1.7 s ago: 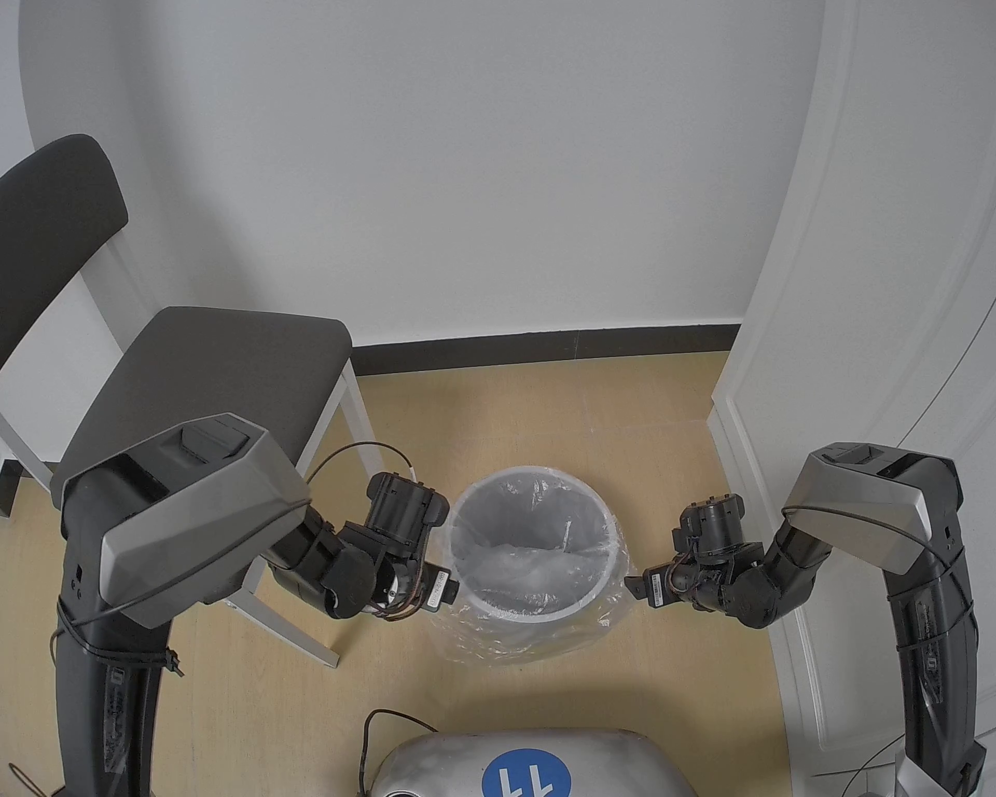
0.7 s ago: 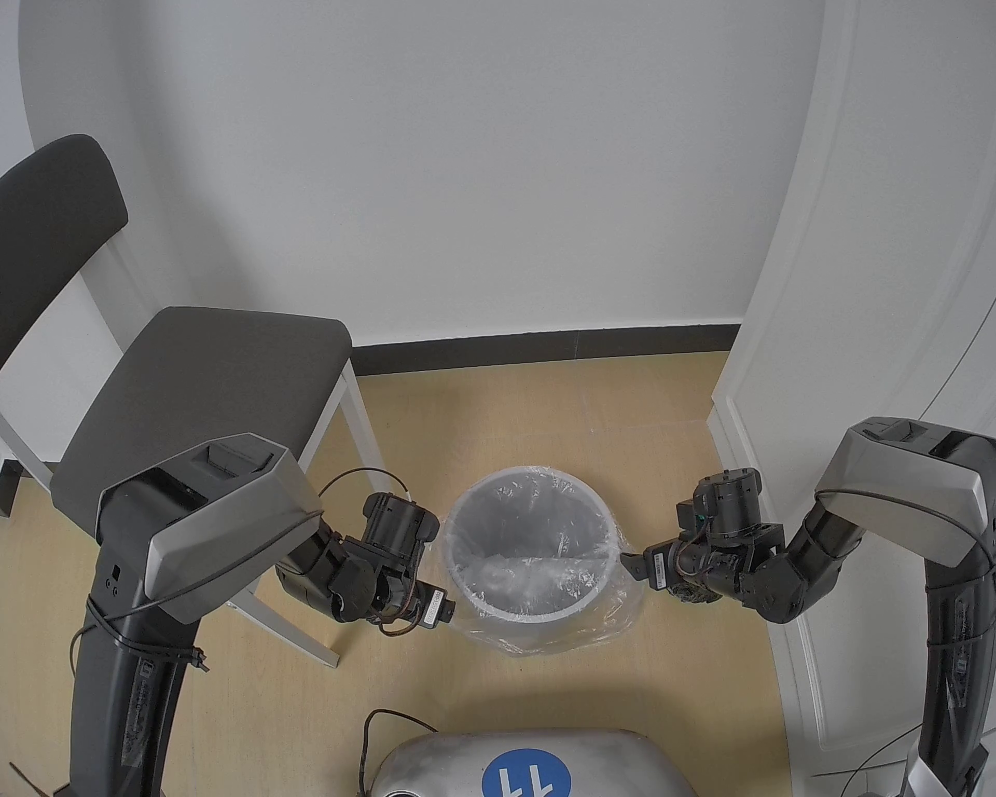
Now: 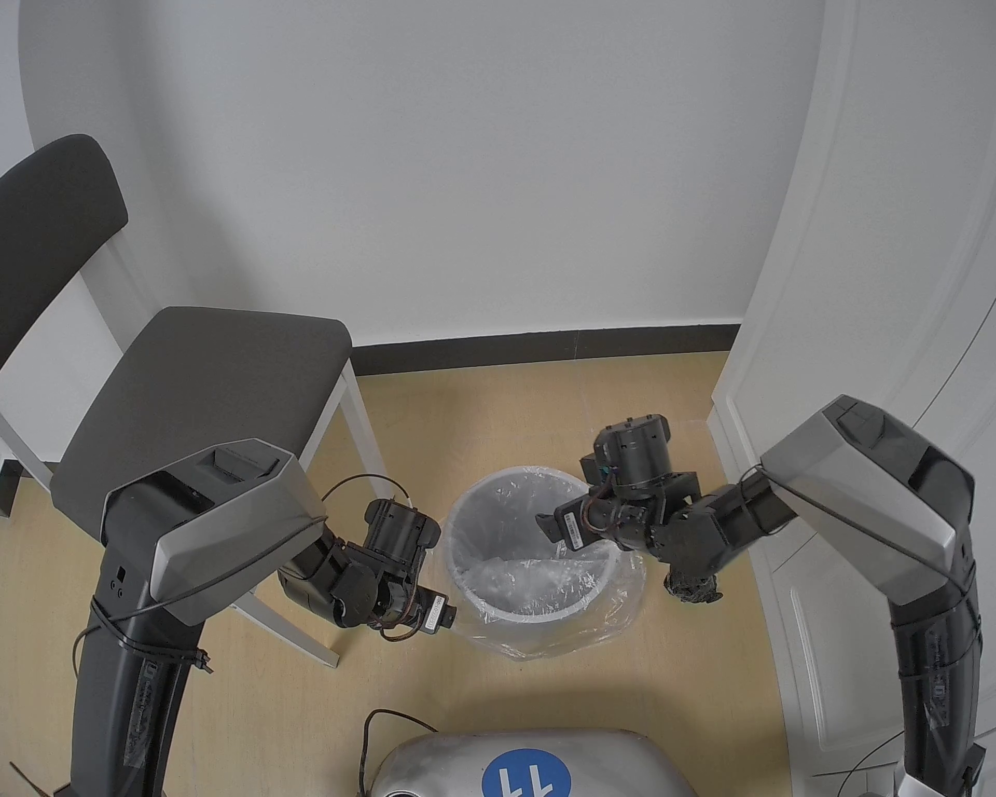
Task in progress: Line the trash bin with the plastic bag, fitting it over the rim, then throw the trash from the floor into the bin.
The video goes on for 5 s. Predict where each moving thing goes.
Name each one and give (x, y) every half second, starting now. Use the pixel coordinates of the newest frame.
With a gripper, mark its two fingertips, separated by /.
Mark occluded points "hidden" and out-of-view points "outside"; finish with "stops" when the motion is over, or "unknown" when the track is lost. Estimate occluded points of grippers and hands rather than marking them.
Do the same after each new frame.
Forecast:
robot's left gripper: (385, 592)/(448, 615) (387, 589)/(450, 612) (386, 590)/(450, 614) (386, 592)/(450, 616) (387, 592)/(450, 616) (387, 592)/(451, 616) (387, 592)/(451, 616) (388, 590)/(452, 614) (385, 594)/(447, 624) (367, 571)/(428, 612) (353, 509)/(421, 553)
robot's right gripper: (540, 518)/(605, 487) (533, 563)/(588, 524) (537, 592)/(592, 548) (544, 618)/(598, 569) (544, 616)/(599, 568) (551, 617)/(606, 568) (553, 629)/(608, 580) (559, 623)/(612, 578) (573, 635)/(630, 590) (606, 617)/(673, 583) (661, 560)/(722, 546)

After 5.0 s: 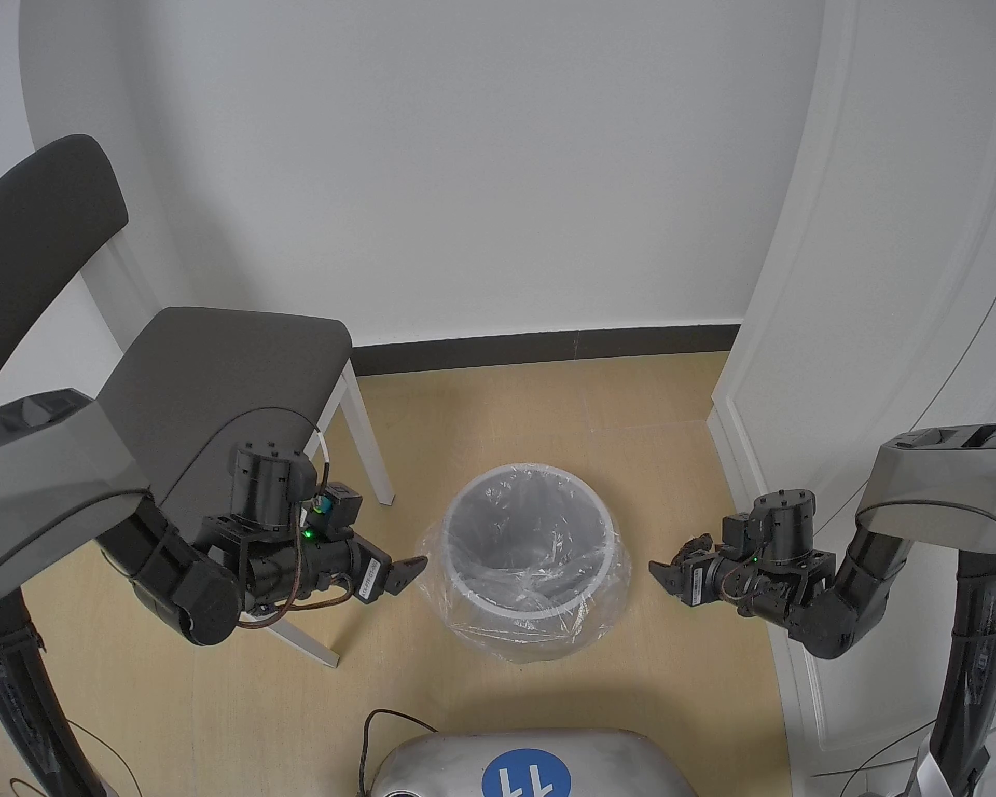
robot's left gripper: (354, 517)/(421, 560) (321, 424)/(400, 464) (264, 376)/(348, 407) (178, 402)/(265, 416) (145, 401)/(230, 413) (127, 399)/(210, 405) (114, 390)/(194, 393) (113, 391)/(194, 393) (116, 395)/(197, 398) stops
robot's right gripper: (656, 564)/(718, 548) (683, 543)/(740, 540) (727, 495)/(791, 480) (773, 474)/(841, 458) (734, 495)/(798, 488) (684, 522)/(739, 523) (672, 528)/(721, 541) (666, 544)/(715, 558) (666, 554)/(716, 566) (691, 560)/(694, 561) (693, 569)/(696, 570)

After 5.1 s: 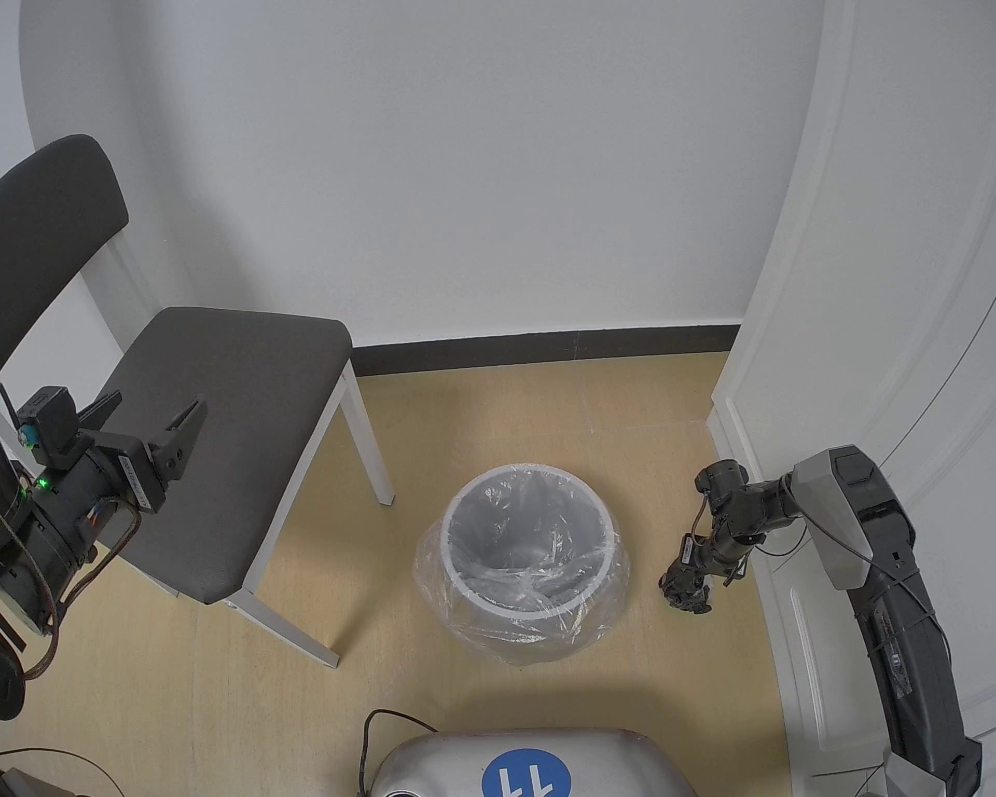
crumpled black and white trash: (686, 582) (688, 548) (682, 503) (631, 467) (559, 493) (528, 553) (531, 570) (538, 590) (527, 575) (530, 578) (534, 582)
robot's right gripper: (696, 573)/(700, 573) (697, 548)/(701, 549) (709, 490)/(712, 490) (654, 438)/(658, 439) (562, 489)/(566, 489) (536, 537)/(540, 537) (538, 575)/(542, 575) (548, 612)/(552, 611) (533, 567)/(537, 568) (528, 542)/(532, 543) (540, 586)/(544, 587)

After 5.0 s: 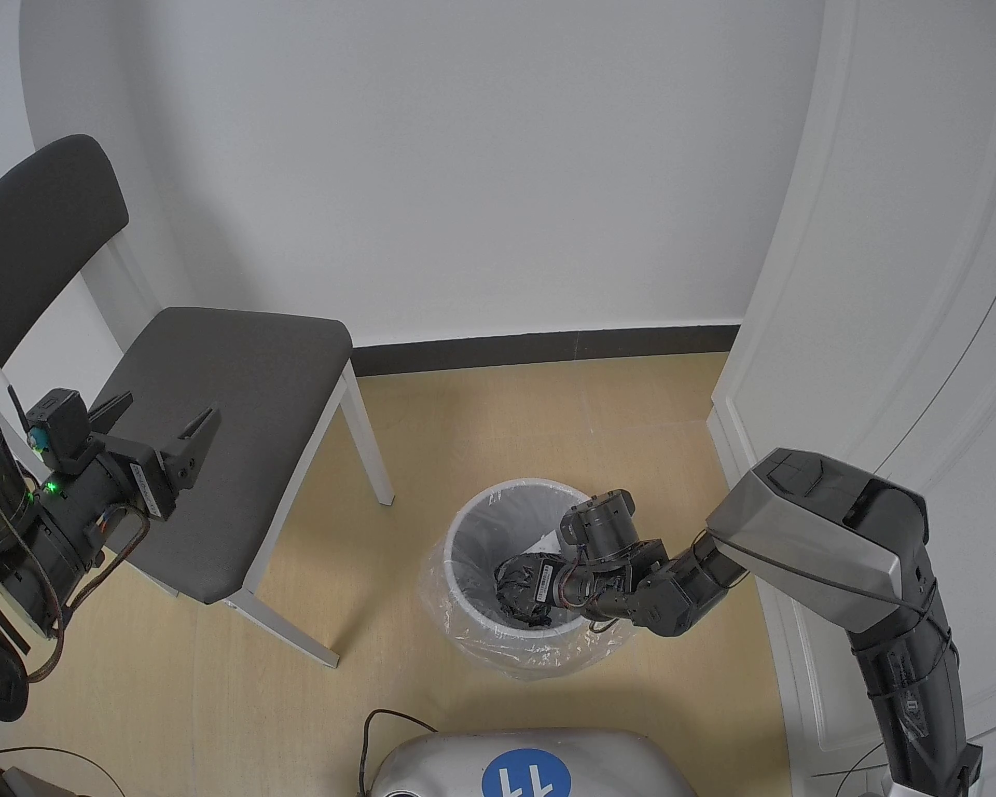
crumpled black and white trash: (534, 582) (532, 578) (530, 573) (528, 568) (520, 565) (507, 562) stops
robot's left gripper: (131, 400)/(215, 412) (130, 398)/(214, 410) (131, 400)/(215, 412) (131, 401)/(215, 413) (130, 399)/(214, 411) (130, 397)/(214, 408) (133, 400)/(217, 415) (148, 414)/(234, 433) (156, 419)/(241, 438) (154, 417)/(239, 435) (149, 414)/(235, 431)
robot's right gripper: (540, 586)/(544, 587) (528, 558)/(532, 560) (531, 561)/(535, 562) (502, 522)/(560, 546) (503, 507)/(560, 533) (502, 493)/(569, 507) (446, 507)/(504, 529) (422, 527)/(478, 542) (448, 532)/(503, 544) (479, 528)/(536, 543) (501, 510)/(562, 526)

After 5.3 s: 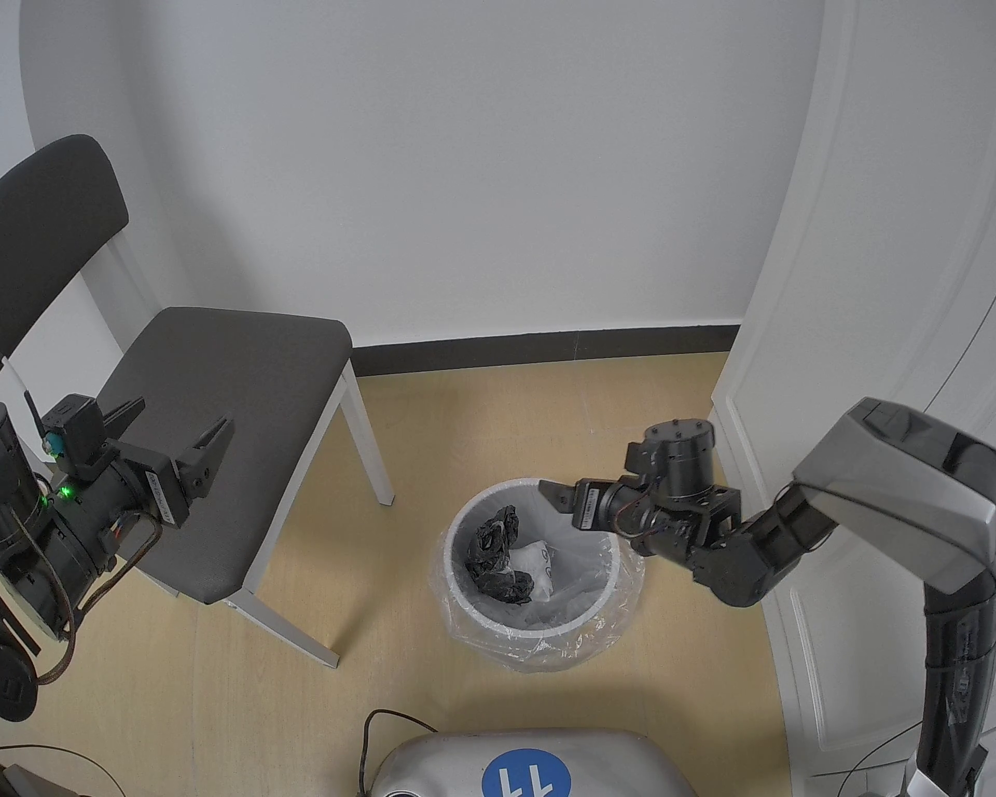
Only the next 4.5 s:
robot's left gripper: (143, 405)/(228, 421) (124, 376)/(210, 389) (55, 414)/(135, 427) outside/(27, 493) outside outside/(61, 673) (10, 641)/(75, 673) outside/(39, 647) (4, 629)/(94, 687) (47, 668)/(119, 708)
robot's right gripper: (546, 485)/(612, 489) (652, 457)/(727, 451) (791, 449)/(867, 444) (980, 486)/outside (972, 619)/outside (940, 666)/(988, 631) (929, 677)/(983, 641) stops

